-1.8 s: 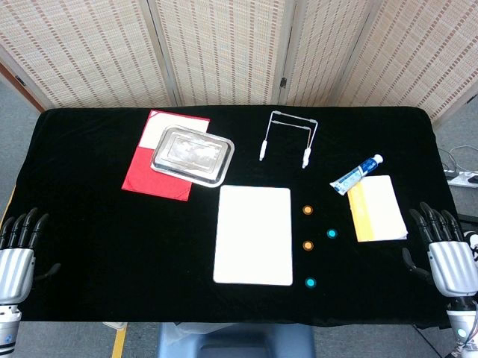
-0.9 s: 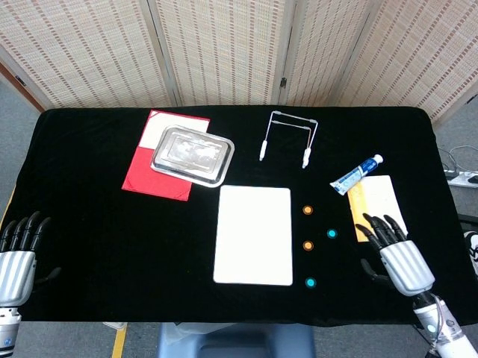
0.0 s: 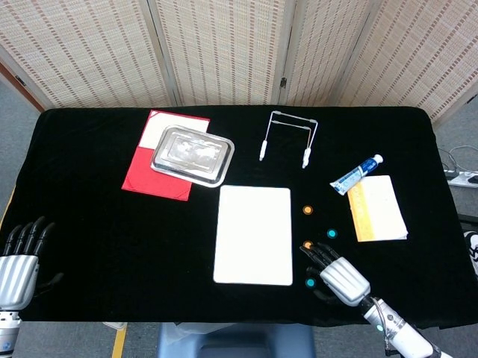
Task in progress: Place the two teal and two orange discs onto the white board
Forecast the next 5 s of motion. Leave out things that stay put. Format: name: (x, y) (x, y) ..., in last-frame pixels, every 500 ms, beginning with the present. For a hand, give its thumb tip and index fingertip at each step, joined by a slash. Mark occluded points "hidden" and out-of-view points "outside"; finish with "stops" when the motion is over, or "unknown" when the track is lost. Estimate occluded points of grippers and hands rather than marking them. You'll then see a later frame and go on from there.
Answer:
teal disc: (310, 283) (310, 283) (310, 283) (310, 283) (309, 281) (288, 270) (255, 263) (249, 263) stops
left robot hand: (62, 274)/(54, 224) (63, 274)/(55, 224) (63, 275)/(56, 224) (63, 276)/(55, 225) (63, 276)/(54, 225) (63, 275)/(55, 225) (62, 276)/(53, 225) (66, 275)/(58, 225) (70, 275)/(64, 224) stops
right robot hand: (314, 291)/(308, 272) (315, 292)/(307, 274) (315, 291)/(306, 273) (313, 289)/(307, 273) (311, 287)/(306, 270) (291, 277)/(286, 260) (258, 270)/(243, 248) (289, 254)/(274, 228) (328, 240)/(318, 213) (335, 241)/(332, 221) (332, 240)/(330, 220)

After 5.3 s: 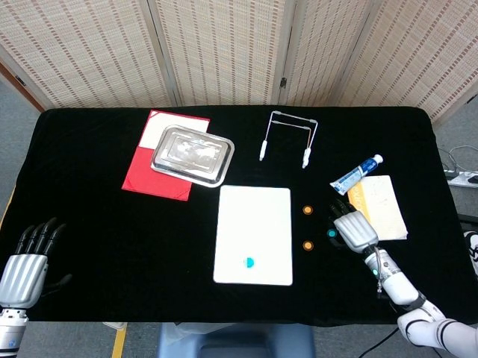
teal disc: (332, 233) (331, 233) (329, 233) (284, 254) (265, 263) stops
right robot hand: (332, 239)/(330, 222) (332, 239)/(330, 222) (329, 239)/(326, 222) (285, 262)/(279, 244) (267, 270)/(260, 253) (268, 270)/(252, 246) (297, 254)/(282, 225) (321, 251)/(305, 217) (321, 253)/(310, 225) (317, 254)/(311, 235) (312, 253)/(308, 236)

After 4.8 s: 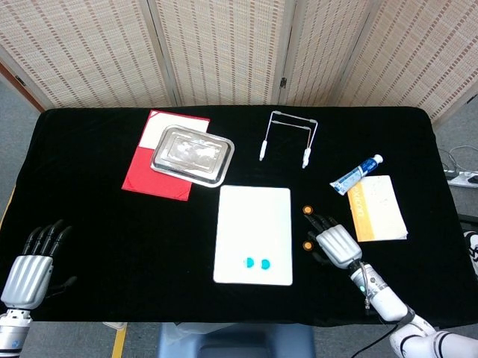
orange disc: (308, 245) (307, 247) (306, 247) (284, 243) (256, 241) (247, 241) stops
right robot hand: (314, 254)/(309, 236) (310, 253)/(307, 236) (309, 253)/(306, 236) (288, 250)/(284, 233) (259, 247)/(254, 231) (251, 246)/(237, 220) (284, 231)/(284, 191) (310, 224)/(304, 190) (322, 221)/(309, 197) (316, 218)/(307, 199) (311, 216)/(304, 199)

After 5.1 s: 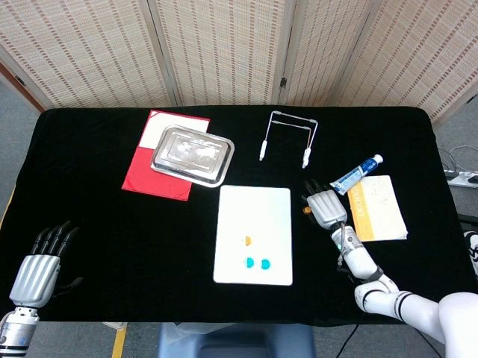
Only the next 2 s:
orange disc: (308, 210) (307, 209) (305, 211) (273, 236) (263, 240)
right robot hand: (311, 216)/(303, 198) (309, 215)/(303, 198) (307, 217)/(300, 201) (276, 242)/(267, 228) (267, 246)/(257, 233)

